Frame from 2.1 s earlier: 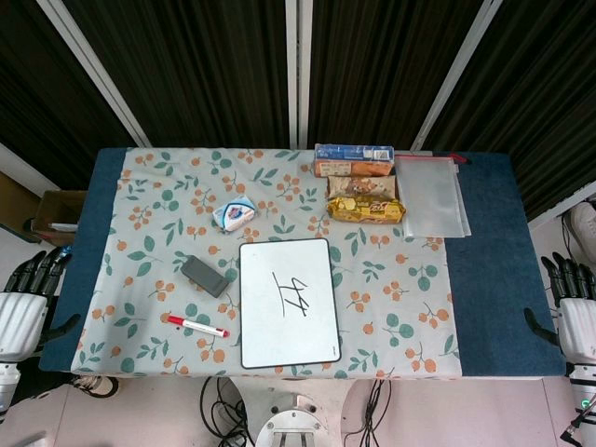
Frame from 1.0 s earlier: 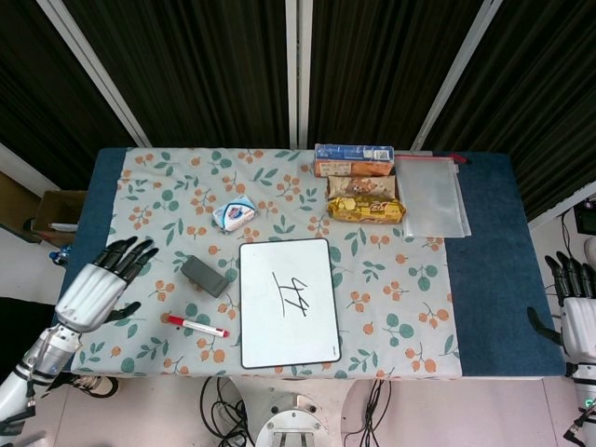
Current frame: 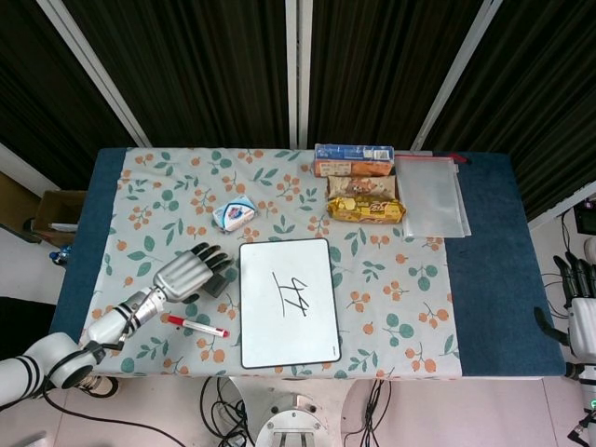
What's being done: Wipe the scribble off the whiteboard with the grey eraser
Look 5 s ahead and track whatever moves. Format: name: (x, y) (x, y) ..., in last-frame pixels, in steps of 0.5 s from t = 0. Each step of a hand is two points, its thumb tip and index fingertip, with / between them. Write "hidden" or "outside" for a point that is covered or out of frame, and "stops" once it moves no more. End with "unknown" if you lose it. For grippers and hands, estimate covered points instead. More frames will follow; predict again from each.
grey eraser: (205, 277) (205, 277) (205, 277) (204, 277) (207, 277) (207, 269) (227, 283) (261, 303) (279, 311) (279, 302) (280, 281)
left robot hand: (198, 296)/(232, 261) (197, 293)/(226, 266) (199, 291)/(224, 268) (199, 290)/(220, 269) (202, 289)/(221, 268) (204, 280)/(219, 256) (223, 295)/(239, 269) (258, 315)/(273, 289) (276, 323)/(291, 297) (278, 314)/(292, 288) (280, 292)/(292, 267)
right robot hand: (536, 307)/(554, 256) (537, 306)/(555, 255) (537, 306)/(556, 255) (532, 305)/(548, 254) (530, 306)/(546, 255) (530, 306)/(546, 256) (535, 307)/(554, 256) (550, 310)/(573, 258) (555, 309)/(579, 257) stops

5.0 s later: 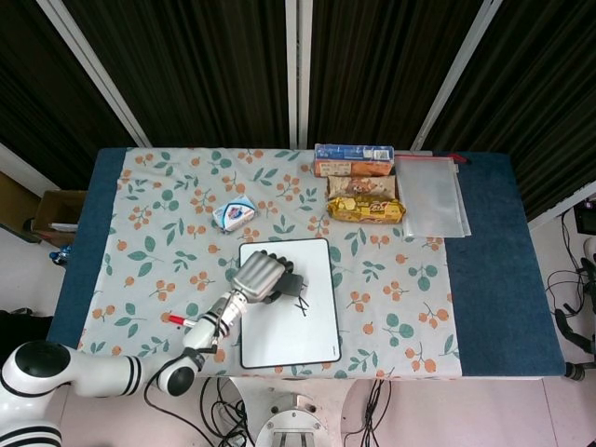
grey eraser: (280, 281) (285, 274) (292, 278) (298, 308) (294, 315) (298, 282) (289, 263) (288, 290) (267, 321) (213, 264) (183, 264)
left robot hand: (280, 292)/(292, 267) (285, 285)/(297, 260) (292, 290)/(304, 264) (295, 319)/(310, 294) (292, 326)/(308, 301) (299, 293)/(310, 268) (291, 274)/(302, 250) (289, 302)/(300, 276) (266, 333)/(280, 307) (216, 278)/(222, 251) (187, 277)/(192, 251)
right robot hand: (558, 309)/(583, 258) (554, 310)/(578, 258) (553, 310)/(576, 259) (551, 309)/(575, 259) (550, 309)/(574, 259) (550, 308)/(573, 258) (552, 308)/(575, 257) (553, 308)/(576, 257) (555, 308)/(578, 257) (544, 307)/(563, 257) (544, 308)/(563, 258)
human hand on the right: outside outside outside outside outside outside outside outside (15, 191)/(29, 195) (29, 204)/(39, 200) (20, 262)/(31, 258)

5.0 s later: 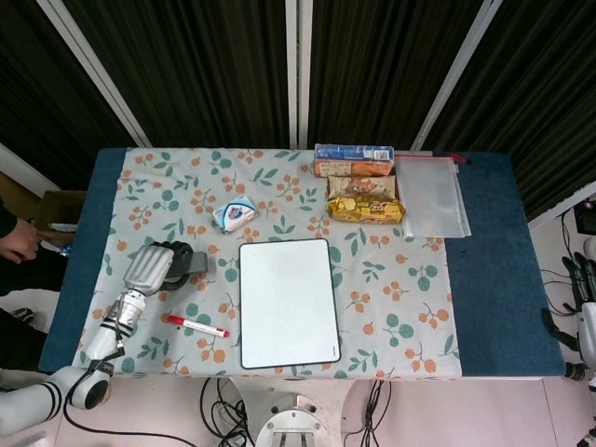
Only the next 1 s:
left robot hand: (187, 277)/(192, 251) (182, 281)/(189, 230) (127, 307)/(114, 243)
right robot hand: (544, 308)/(563, 258) (543, 308)/(562, 258) (534, 311)/(547, 260)
human hand on the right: (20, 262)/(31, 258) (21, 258)/(29, 255) (35, 223)/(41, 225)

